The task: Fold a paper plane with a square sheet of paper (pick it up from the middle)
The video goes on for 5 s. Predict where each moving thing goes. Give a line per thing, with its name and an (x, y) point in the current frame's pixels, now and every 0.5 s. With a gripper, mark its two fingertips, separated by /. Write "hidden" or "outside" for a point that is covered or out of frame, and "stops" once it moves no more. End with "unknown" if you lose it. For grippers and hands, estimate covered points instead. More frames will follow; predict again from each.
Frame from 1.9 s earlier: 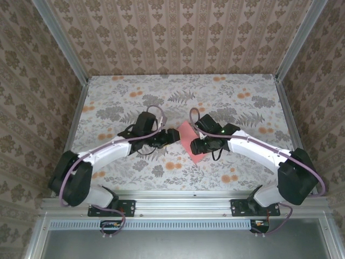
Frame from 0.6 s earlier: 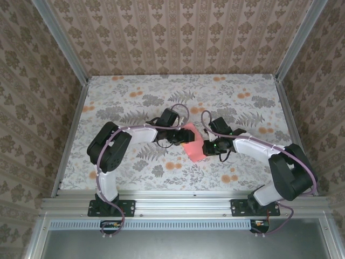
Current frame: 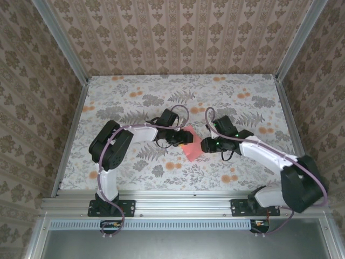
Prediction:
pink sheet of paper: (192, 143) (191, 144) (191, 144) (191, 144) (189, 145) (188, 146) (187, 147) stops
robot's left gripper: (186, 143)/(193, 142) (187, 143)/(193, 142) (186, 143)/(192, 141) (185, 143)/(191, 141) (184, 144)/(189, 142) (183, 144)/(188, 142) (182, 143)/(187, 141) (180, 141)/(185, 139) stops
robot's right gripper: (202, 147)/(208, 146) (196, 149)/(197, 149) (189, 159)/(190, 159) (186, 160)/(186, 160) (184, 163)/(184, 163) (183, 162)/(183, 162) (183, 164)/(183, 164) (183, 165)/(183, 165) (186, 159)/(190, 158) (198, 157)/(204, 158) (194, 161)/(200, 163)

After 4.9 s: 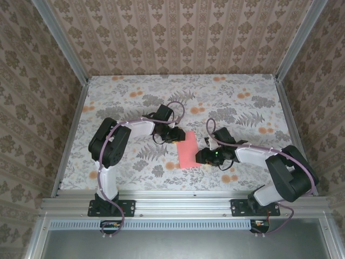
robot's right gripper: (195, 161)/(202, 163) (192, 160)/(197, 161) (193, 159)/(195, 159) (187, 155)/(188, 155) (185, 155)/(186, 155) (184, 152)/(184, 153) (183, 153)/(184, 153) (183, 156)/(185, 156) (182, 155)/(185, 156) (179, 152)/(184, 153) (183, 148)/(188, 149)

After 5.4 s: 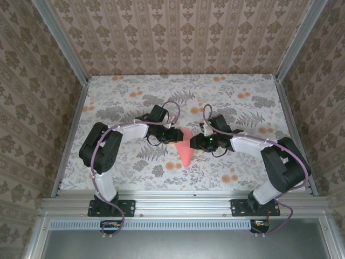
robot's left gripper: (177, 141)/(183, 140) (178, 140)/(185, 140) (177, 153)/(185, 155) (176, 154)/(183, 156) (176, 149)/(181, 149) (176, 144)/(180, 145) stops
robot's right gripper: (189, 146)/(194, 147) (194, 142)/(199, 144) (191, 137)/(197, 138) (189, 137)/(195, 138) (192, 143)/(197, 144) (194, 145)/(199, 146) (198, 154)/(204, 155) (199, 155)/(201, 156) (193, 152)/(194, 152) (185, 149)/(185, 150) (183, 150)/(183, 150)

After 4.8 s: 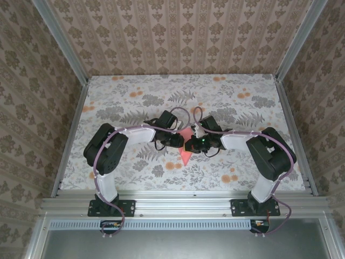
robot's left gripper: (178, 143)/(181, 144) (178, 143)/(181, 143) (178, 143)/(182, 143) (177, 142)/(181, 143) (177, 142)/(181, 142) (177, 142)/(181, 142) (177, 142)/(181, 141) (176, 140)/(181, 139) (174, 144)/(177, 144) (182, 154)/(183, 154) (182, 156)/(184, 156)

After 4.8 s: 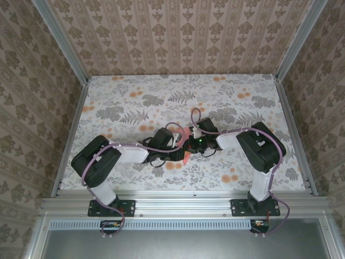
robot's right gripper: (181, 150)/(181, 150) (181, 150)/(182, 150) (186, 144)/(191, 147) (193, 143)/(195, 144) (191, 146)/(193, 147) (194, 148)/(195, 148) (196, 147)/(197, 147) (194, 147)/(195, 147) (190, 153)/(192, 153) (194, 151)/(195, 151) (196, 146)/(197, 146)

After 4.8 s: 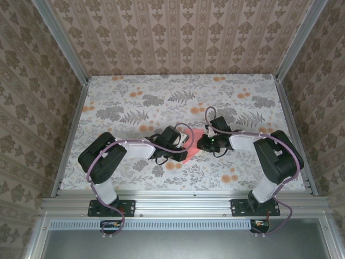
robot's left gripper: (183, 155)/(185, 156) (183, 155)/(185, 156) (182, 156)/(184, 156) (180, 149)/(183, 151) (190, 154)/(192, 155) (192, 155)/(194, 156) (190, 158)/(192, 158) (185, 159)/(187, 159) (182, 161)/(184, 162) (178, 165)/(180, 166) (183, 155)/(185, 155)

